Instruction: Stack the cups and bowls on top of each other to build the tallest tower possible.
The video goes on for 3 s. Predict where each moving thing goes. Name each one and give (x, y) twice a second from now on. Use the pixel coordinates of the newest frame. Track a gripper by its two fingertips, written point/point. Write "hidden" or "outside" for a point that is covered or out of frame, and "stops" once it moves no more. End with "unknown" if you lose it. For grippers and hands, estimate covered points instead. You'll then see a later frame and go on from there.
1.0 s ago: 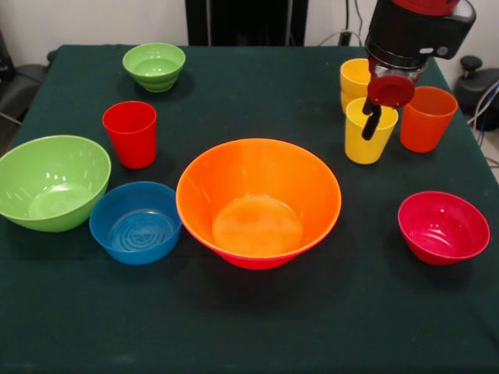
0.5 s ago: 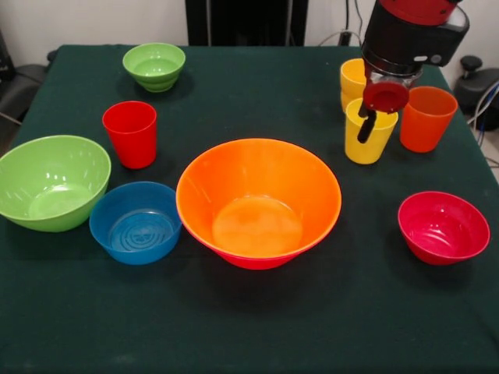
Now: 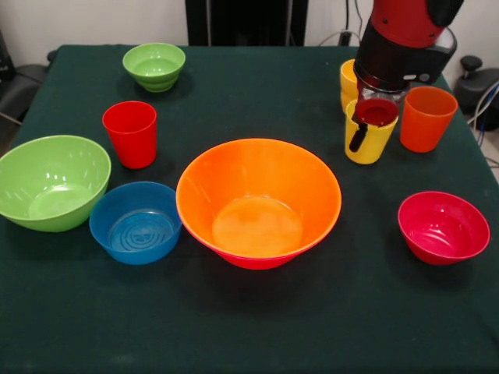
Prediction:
light yellow plastic cup: (370, 131) (363, 130) (362, 130) (365, 127) (365, 121) (373, 92) (338, 50)
robot gripper: (352, 150)/(355, 124) (348, 157)/(351, 132) (356, 162)/(359, 136) (361, 155)/(363, 140) (361, 146)/(363, 138) (369, 116)/(370, 109) (330, 73)/(331, 67)

